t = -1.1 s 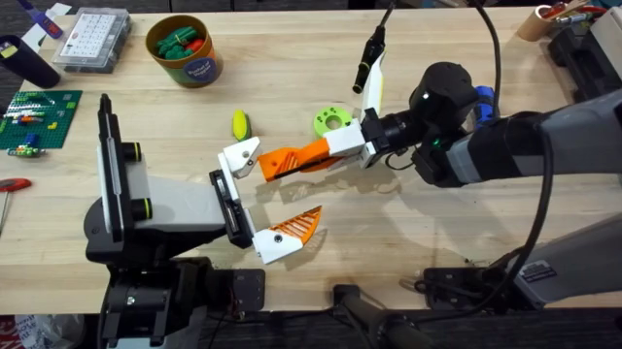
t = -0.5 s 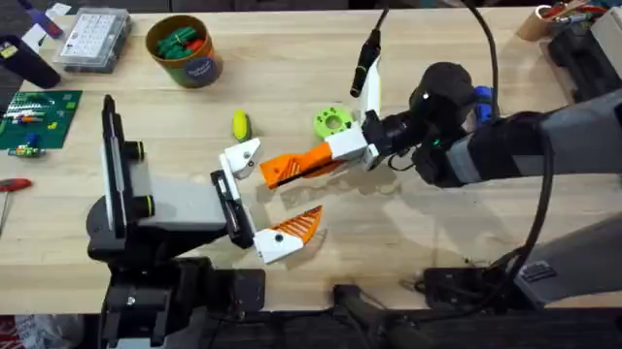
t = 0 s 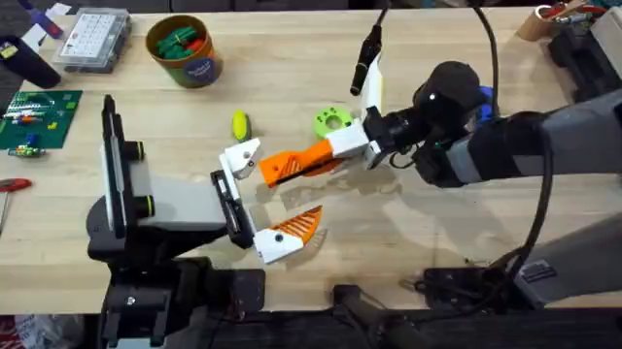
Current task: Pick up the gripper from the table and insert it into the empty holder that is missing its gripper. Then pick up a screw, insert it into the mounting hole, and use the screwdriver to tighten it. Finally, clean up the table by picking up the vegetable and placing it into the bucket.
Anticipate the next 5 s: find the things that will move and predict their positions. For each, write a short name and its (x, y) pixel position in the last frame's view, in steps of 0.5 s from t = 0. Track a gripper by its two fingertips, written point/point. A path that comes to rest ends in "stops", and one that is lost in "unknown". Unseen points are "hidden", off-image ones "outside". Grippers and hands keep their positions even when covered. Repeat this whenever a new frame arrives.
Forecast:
orange gripper finger: (285, 167) (285, 167) (280, 168) (276, 169) (276, 166) (275, 164) (270, 161) (266, 157) (264, 155) (262, 153) (260, 152)
robot's right gripper: (302, 165)/(302, 165) (301, 165)/(301, 165) (297, 164)/(297, 164) (293, 167)/(293, 167) (292, 165)/(292, 165) (292, 162)/(292, 162) (285, 158)/(285, 158) (278, 158)/(278, 158) (269, 152)/(269, 152) (270, 150)/(270, 150) (265, 149)/(265, 149)

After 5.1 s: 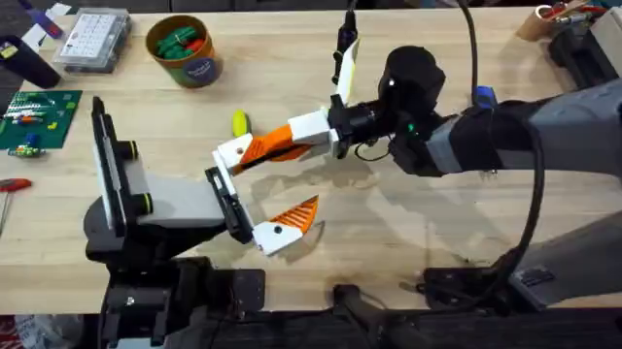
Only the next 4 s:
robot's right gripper: (265, 149)/(265, 149) (264, 148)/(264, 148) (264, 148)/(264, 148) (249, 140)/(262, 160) (252, 134)/(264, 156) (283, 93)/(290, 118) (286, 55)/(304, 75) (332, 60)/(365, 59) (385, 105)/(426, 88)

